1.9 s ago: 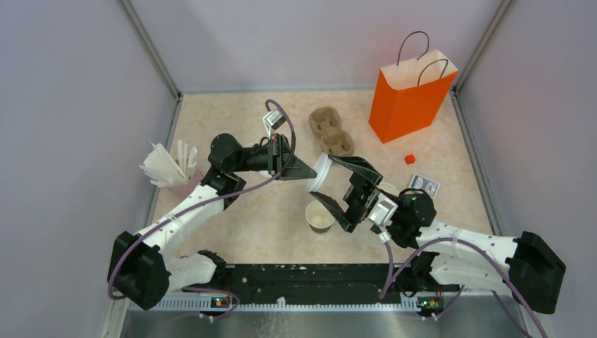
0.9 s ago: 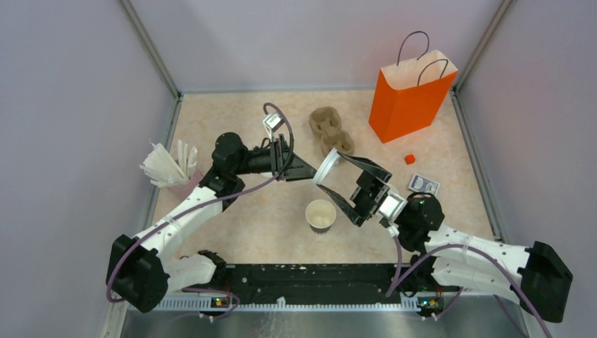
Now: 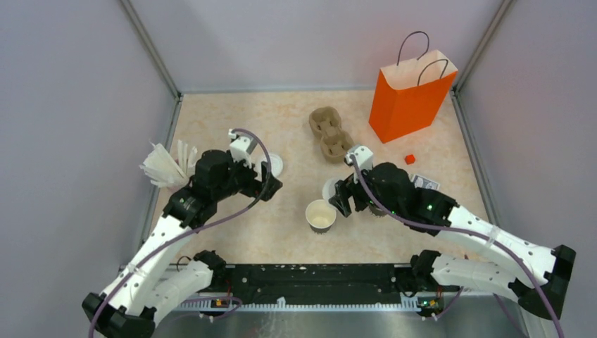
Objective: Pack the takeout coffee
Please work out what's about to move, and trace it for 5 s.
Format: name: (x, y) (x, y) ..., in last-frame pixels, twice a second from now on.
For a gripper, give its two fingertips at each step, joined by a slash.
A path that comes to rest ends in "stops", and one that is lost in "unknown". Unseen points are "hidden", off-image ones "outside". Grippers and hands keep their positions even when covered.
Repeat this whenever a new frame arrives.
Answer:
white plastic lid: (333, 191) (321, 203) (320, 212) stops
robot's left gripper: (259, 174)/(281, 183) (248, 176)/(272, 186) (225, 169)/(252, 176) stops
robot's right gripper: (331, 198)/(348, 184) (318, 204)/(336, 192) (314, 211)/(333, 198) (314, 214)/(332, 200) stops

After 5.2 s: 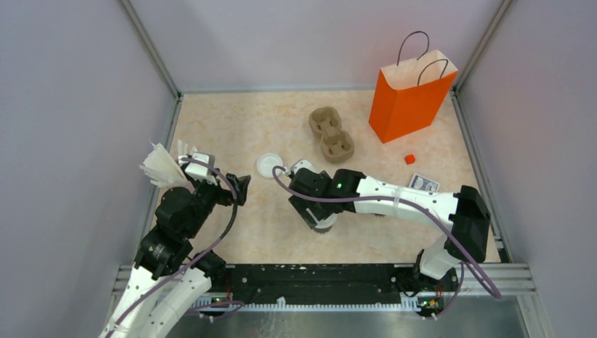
robot's left gripper: (221, 169)/(249, 175) (221, 169)/(249, 175) (220, 169)/(248, 175) (237, 171)/(261, 180) (285, 198)/(296, 203) (298, 205)/(306, 208) (303, 208)/(310, 210) stops
robot's right gripper: (311, 218)/(330, 202) (313, 219)/(332, 203) (312, 219)/(334, 201) (328, 201)/(347, 191) (337, 206)/(350, 201) (333, 205)/(344, 202) (332, 201)/(342, 199) (331, 204)/(339, 202) (332, 205)/(339, 203) (334, 202)/(344, 200) (343, 198)/(351, 197)

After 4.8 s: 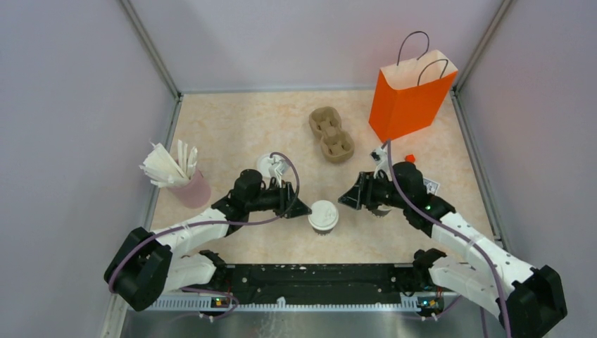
robot's right gripper: (340, 198)/(349, 197) (342, 202)/(350, 202) (342, 209)/(348, 209) (340, 210)/(345, 210) (339, 210)/(344, 210) (339, 211)/(343, 211) (339, 210)/(344, 210) (336, 200)/(346, 199) (330, 205)/(338, 204) stops

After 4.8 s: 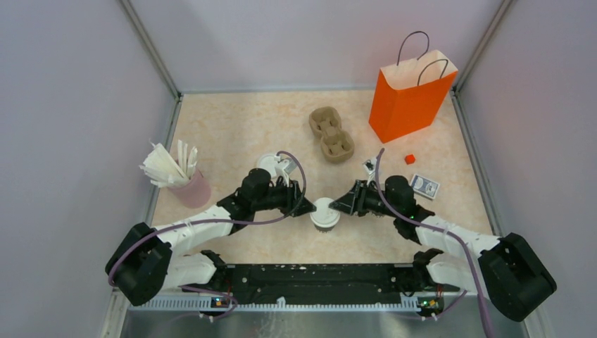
robot's right gripper: (331, 205)/(336, 204) (333, 205)/(337, 205) (331, 203)/(337, 202) (332, 193)/(344, 193) (333, 203)/(346, 203) (333, 211)/(344, 212) stops

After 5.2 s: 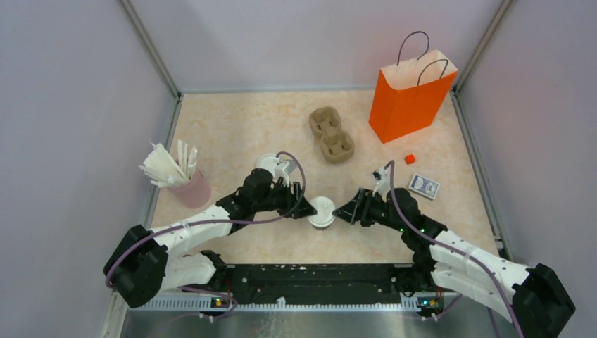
robot's left gripper: (308, 209)/(316, 211) (302, 210)/(315, 212) (295, 202)/(305, 203) (292, 201)/(301, 201) (297, 201)/(303, 201) (300, 202)/(306, 201) (302, 203)/(307, 203) (299, 200)/(305, 200) (291, 212)/(298, 212) (290, 200)/(300, 200) (310, 194)/(319, 196)
robot's right gripper: (334, 212)/(343, 212) (332, 197)/(342, 196) (330, 195)/(338, 194) (324, 199)/(333, 197) (323, 202)/(333, 199) (323, 202)/(331, 199) (323, 203)/(330, 201) (324, 203)/(332, 201) (320, 204)/(332, 199) (321, 204)/(333, 198) (332, 220)/(341, 215)

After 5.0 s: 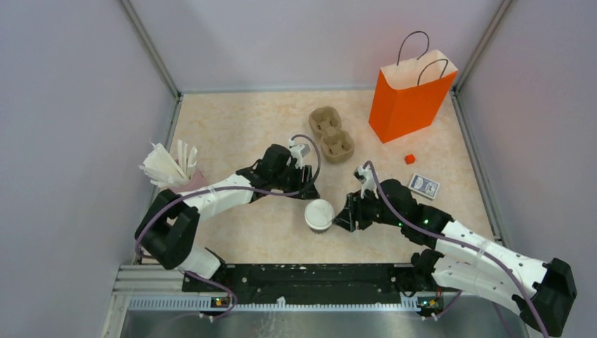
white plastic lid: (319, 214) (319, 223) (316, 224) (314, 223) (310, 217) (304, 209) (302, 209) stops
dark paper coffee cup: (319, 218) (319, 224) (316, 227) (314, 225) (310, 220) (304, 213) (303, 213) (303, 213) (302, 212) stops
robot's left gripper: (310, 195)/(319, 197) (306, 205)/(314, 207) (296, 206)/(304, 207) (289, 209)/(299, 211) (291, 216)/(299, 219) (285, 207)/(295, 209) (286, 195)/(297, 196) (287, 198)/(296, 199) (289, 200)/(296, 201) (288, 200)/(294, 201) (289, 204)/(295, 204)
robot's right gripper: (333, 220)/(341, 215) (333, 221)/(343, 216) (329, 224)/(340, 223) (325, 224)/(335, 223) (318, 217)/(326, 214) (313, 206)/(321, 200) (316, 202)/(327, 198) (312, 207)/(319, 205) (311, 212)/(316, 210) (309, 211)/(313, 209) (308, 197)/(317, 195)

